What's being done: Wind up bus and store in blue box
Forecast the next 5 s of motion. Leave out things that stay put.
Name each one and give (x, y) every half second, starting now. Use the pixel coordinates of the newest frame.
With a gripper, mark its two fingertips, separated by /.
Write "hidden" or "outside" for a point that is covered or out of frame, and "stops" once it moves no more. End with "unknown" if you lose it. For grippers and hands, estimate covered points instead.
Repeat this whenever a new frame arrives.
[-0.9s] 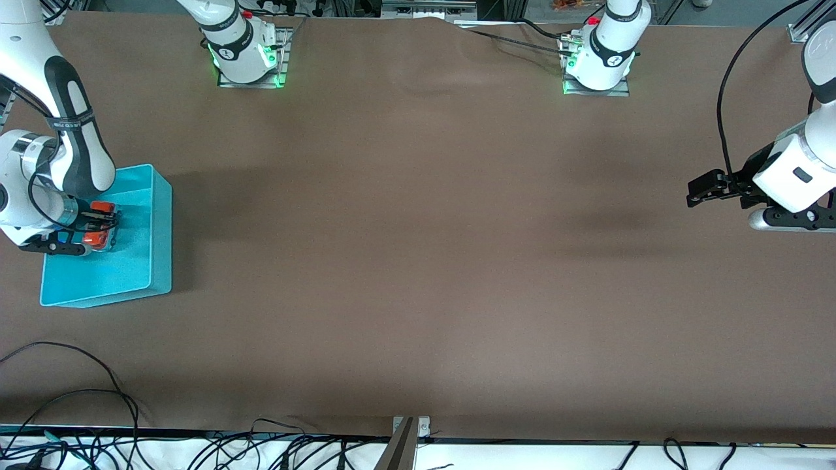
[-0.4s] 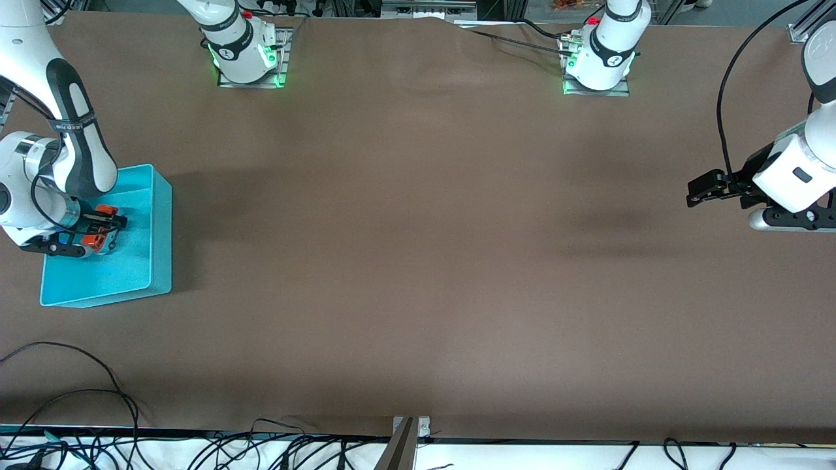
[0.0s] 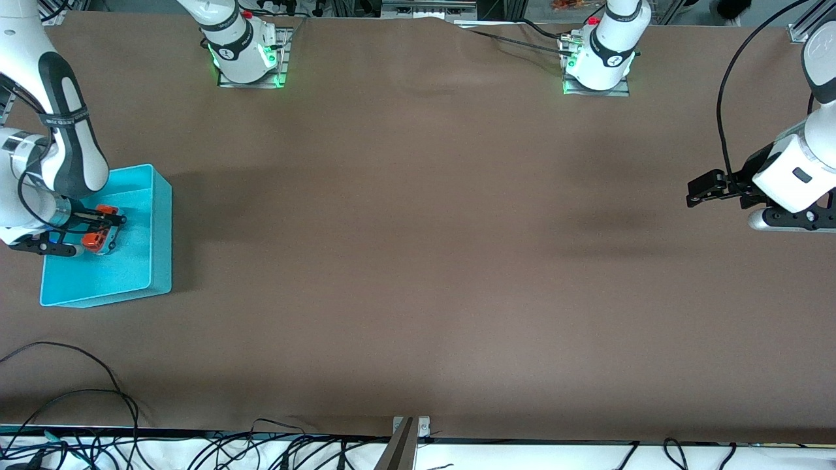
robot's right gripper: (77, 214)/(115, 221) (50, 183)/(92, 191) (37, 153)/(80, 164) (33, 134)/(76, 143) (57, 135)/(100, 144) (91, 142)/(136, 148) (98, 144)/(144, 150) (86, 139)/(135, 143) (72, 136)/(121, 138) stops

